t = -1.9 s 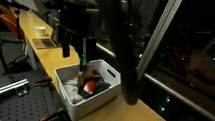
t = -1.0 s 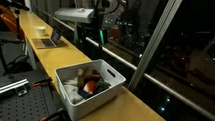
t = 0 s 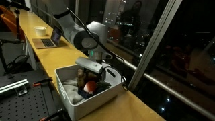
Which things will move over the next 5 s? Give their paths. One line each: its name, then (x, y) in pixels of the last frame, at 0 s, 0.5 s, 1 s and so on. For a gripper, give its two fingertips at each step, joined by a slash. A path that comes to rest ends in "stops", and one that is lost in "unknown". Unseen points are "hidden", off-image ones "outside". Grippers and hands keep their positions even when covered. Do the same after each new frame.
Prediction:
red and white plush radish: (94, 86) (94, 86) (94, 83) (94, 79) (94, 75) (88, 55) (79, 44) (73, 45) (67, 64) (68, 65) (68, 65)
gripper: (99, 84)/(87, 79) (100, 85)/(89, 80) (96, 97)/(87, 88) (91, 96)/(87, 92) (91, 79)/(89, 78) (87, 53)/(85, 52) (74, 34)/(72, 34) (75, 39)/(72, 38) (79, 42)/(70, 40) (90, 55)/(79, 54) (93, 69)/(81, 67)

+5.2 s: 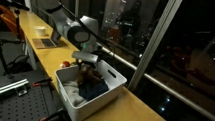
brown plush animal: (89, 76) (89, 76) (89, 77) (89, 75) (81, 61) (67, 37) (72, 44) (69, 60) (69, 63) stops
gripper: (92, 72)/(81, 70) (92, 74)/(82, 71) (90, 74)/(86, 73) (90, 69)/(90, 69) (83, 46)/(83, 45) (74, 25)/(73, 25) (75, 31)/(73, 31) (81, 37)/(73, 37) (98, 49)/(85, 49) (105, 66)/(92, 67) (103, 80)/(91, 80)

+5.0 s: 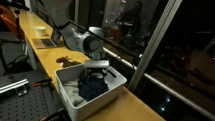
navy blue cloth: (92, 86) (93, 87) (93, 88) (92, 87) (93, 76) (85, 61) (77, 46) (72, 45) (67, 49) (65, 57) (64, 57)
gripper: (103, 80)/(91, 80) (101, 90)/(90, 89) (98, 91)/(93, 91) (95, 82)/(94, 82) (97, 56)/(95, 57) (87, 24)/(86, 24) (80, 16)/(78, 16) (73, 27)/(72, 27) (67, 30)/(65, 30) (75, 35)/(68, 34) (90, 48)/(77, 46)

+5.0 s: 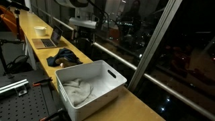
light grey towel: (78, 92) (78, 92) (78, 92) (78, 92) (78, 92) (78, 93) (78, 94) (79, 94) (80, 94) (81, 72) (78, 46)
gripper: (90, 48)/(77, 46) (93, 69)/(80, 66) (90, 82)/(77, 77) (86, 90)/(74, 85) (82, 97)/(71, 90) (82, 99)/(71, 93) (82, 101)/(73, 95) (79, 102)/(76, 100) (80, 94)/(80, 94) (83, 71)/(83, 71) (81, 41)/(81, 41)

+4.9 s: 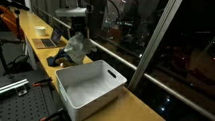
light grey towel: (79, 48) (71, 31) (69, 39) (70, 57) (70, 57) (70, 57) (70, 57) (71, 57) (76, 55) (84, 51) (92, 49)
gripper: (82, 45)/(82, 45) (75, 27)/(75, 27) (73, 34)/(73, 34) (73, 42)/(67, 41) (76, 43)/(65, 40) (73, 47)/(63, 44) (73, 54)/(63, 51) (73, 56)/(68, 55) (76, 52)/(75, 51) (89, 39)/(88, 39) (104, 25)/(102, 25)

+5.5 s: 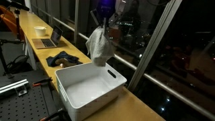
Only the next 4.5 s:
light grey towel: (100, 47) (97, 67) (94, 86) (94, 89) stops
gripper: (105, 34)/(103, 34) (104, 52)/(97, 50) (104, 45)/(89, 42) (86, 41)/(73, 40) (76, 46)/(65, 46) (74, 49)/(64, 50) (72, 51)/(62, 51) (70, 55)/(60, 54) (69, 57)/(63, 56) (69, 56)/(68, 56)

